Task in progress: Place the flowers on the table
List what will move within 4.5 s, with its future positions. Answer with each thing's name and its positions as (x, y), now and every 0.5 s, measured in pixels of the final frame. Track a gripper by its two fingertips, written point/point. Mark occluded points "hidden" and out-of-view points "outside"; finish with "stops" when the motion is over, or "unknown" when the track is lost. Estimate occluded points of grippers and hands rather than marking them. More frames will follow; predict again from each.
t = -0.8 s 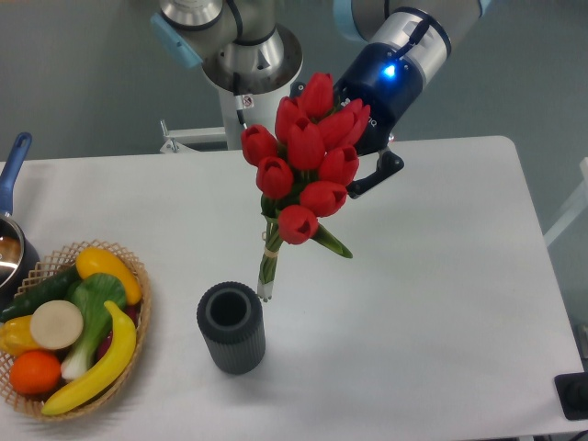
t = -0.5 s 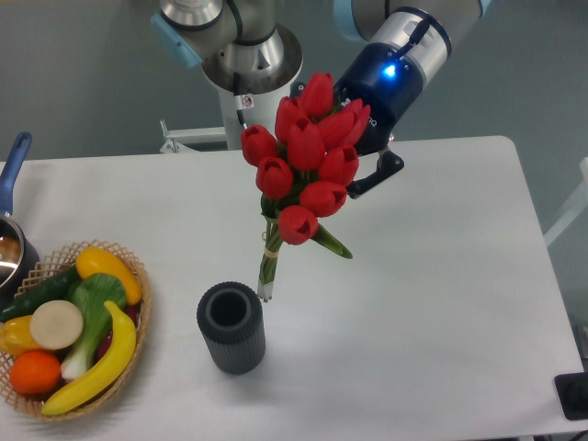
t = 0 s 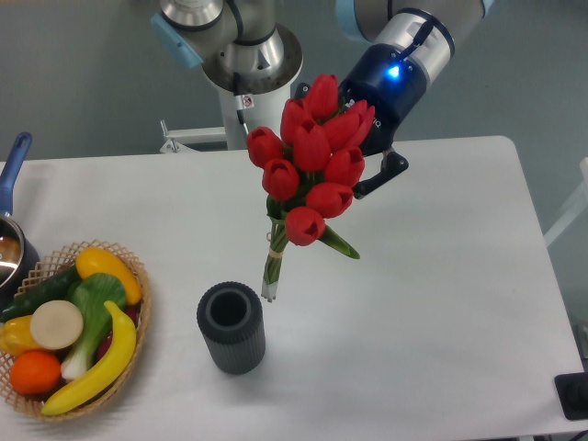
red tulip bouquet: (310, 170) (351, 173) (390, 176) (415, 181) (429, 193) (424, 219) (411, 253) (394, 280) (363, 269) (355, 265)
gripper: (314, 215)/(279, 187) (330, 215)/(294, 189) (401, 213)/(362, 195) (430, 209)/(392, 201) (455, 193)/(420, 194) (448, 206)/(417, 206) (433, 235)/(405, 232) (423, 251)/(396, 247) (439, 261)/(392, 254) (473, 254)/(420, 242)

